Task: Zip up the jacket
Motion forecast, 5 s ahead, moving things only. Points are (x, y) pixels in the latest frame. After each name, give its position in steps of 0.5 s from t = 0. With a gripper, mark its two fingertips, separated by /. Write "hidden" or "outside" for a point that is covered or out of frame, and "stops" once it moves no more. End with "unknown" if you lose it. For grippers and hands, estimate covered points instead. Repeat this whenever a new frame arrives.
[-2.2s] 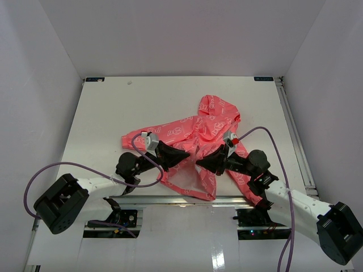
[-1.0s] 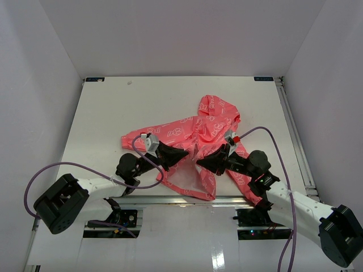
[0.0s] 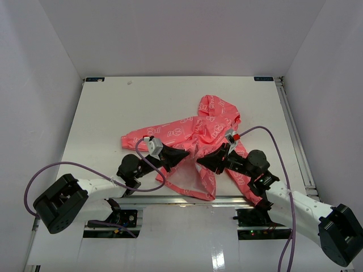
robot's left gripper: (189, 151)/(189, 151) (189, 151)/(189, 151) (189, 151)/(189, 151) (190, 151)/(190, 151) (190, 152)/(190, 152) (192, 157)/(192, 157) (195, 157)/(195, 157) stops

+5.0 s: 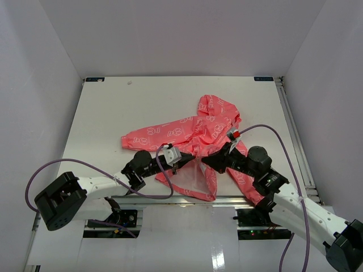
robot's left gripper: (195, 157)/(195, 157) (194, 154)/(196, 158) (194, 155)/(196, 160) (190, 153)/(195, 163) (186, 152)/(192, 158) (191, 159)/(196, 164) (195, 161)/(195, 161) stops

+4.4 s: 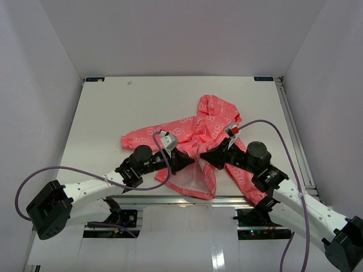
robot's left gripper: (194, 160)/(194, 160) (196, 161)/(196, 161) (194, 165)/(194, 165) (192, 166)/(192, 166) stops
robot's right gripper: (201, 154)/(201, 154) (201, 153)/(201, 153) (200, 152)/(203, 150) (195, 157)/(202, 151) (196, 171)/(203, 160) (192, 181)/(196, 169) (191, 174)/(196, 163) (192, 169)/(196, 160) (192, 169)/(195, 162) (194, 165)/(194, 164) (192, 171)/(195, 165)

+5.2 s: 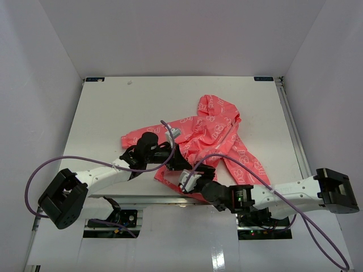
robot's right gripper: (189, 174)/(196, 162) (189, 171)/(196, 160) (192, 166)/(196, 161) (194, 166)/(196, 164) (194, 164)/(194, 164) (194, 165)/(195, 164) (197, 160)/(197, 160) (197, 149)/(197, 149) (197, 149)/(199, 147) (192, 152)/(196, 145) (192, 165)/(195, 159)

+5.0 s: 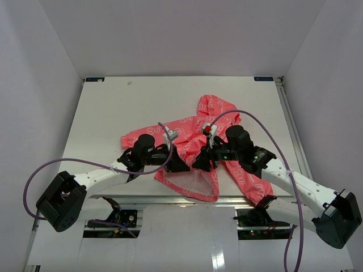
robot's right gripper: (192, 165)/(195, 159) (192, 165)/(195, 159) (190, 165)/(193, 159) (191, 161)/(192, 160) (190, 167)/(194, 161) (194, 168)/(198, 160) (195, 166)/(199, 159) (194, 168)/(198, 160) (194, 161)/(195, 159) (196, 159)/(199, 156) (194, 156)/(199, 154)

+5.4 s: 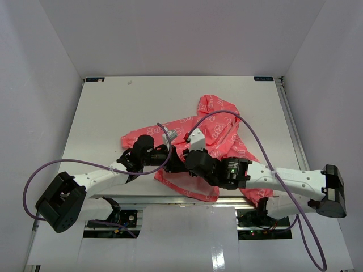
robot's right gripper: (187, 161)/(192, 159) (189, 163)/(193, 161) (191, 164)/(194, 163) (191, 164)/(193, 163) (192, 164)/(195, 163) (200, 156)/(207, 154) (194, 162)/(200, 159) (193, 164)/(198, 160) (193, 165)/(197, 162) (196, 166)/(199, 163) (194, 171)/(200, 164)

